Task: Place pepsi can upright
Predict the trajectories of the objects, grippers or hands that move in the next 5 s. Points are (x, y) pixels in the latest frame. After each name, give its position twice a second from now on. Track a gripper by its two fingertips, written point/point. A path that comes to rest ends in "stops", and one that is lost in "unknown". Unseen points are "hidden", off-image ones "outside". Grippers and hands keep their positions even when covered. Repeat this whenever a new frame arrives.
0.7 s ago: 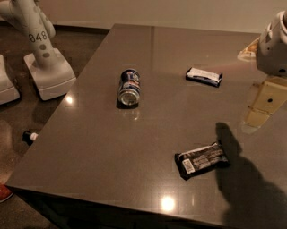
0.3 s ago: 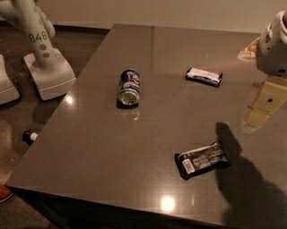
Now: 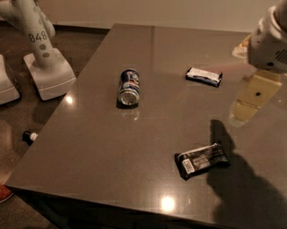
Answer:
robot gripper: (234, 123)/(234, 54) (201, 115)/(214, 51) (172, 105)/(196, 48) (149, 97)/(182, 47) (135, 91)/(175, 50) (123, 84)/(171, 54) (114, 79)/(167, 59) (107, 77)/(164, 65) (104, 79)/(161, 72) (102, 83)/(158, 78) (106, 85)/(151, 80)

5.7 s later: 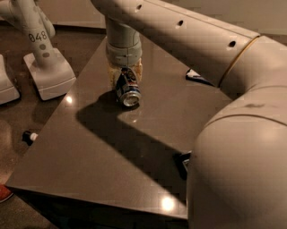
blue pepsi can: (128, 87) (131, 82) (135, 78) (136, 73) (137, 68) (143, 64) (147, 65) (151, 67) (153, 69) (155, 71) (157, 73)
robot gripper: (113, 87)/(140, 81) (116, 81)/(140, 72) (119, 76)/(140, 64) (120, 71)/(138, 60) (122, 66)/(136, 55) (128, 64)/(142, 50) (133, 65)/(147, 50) (137, 68)/(151, 52) (139, 69)/(154, 54) (141, 69)/(157, 55) (143, 70)/(160, 56)

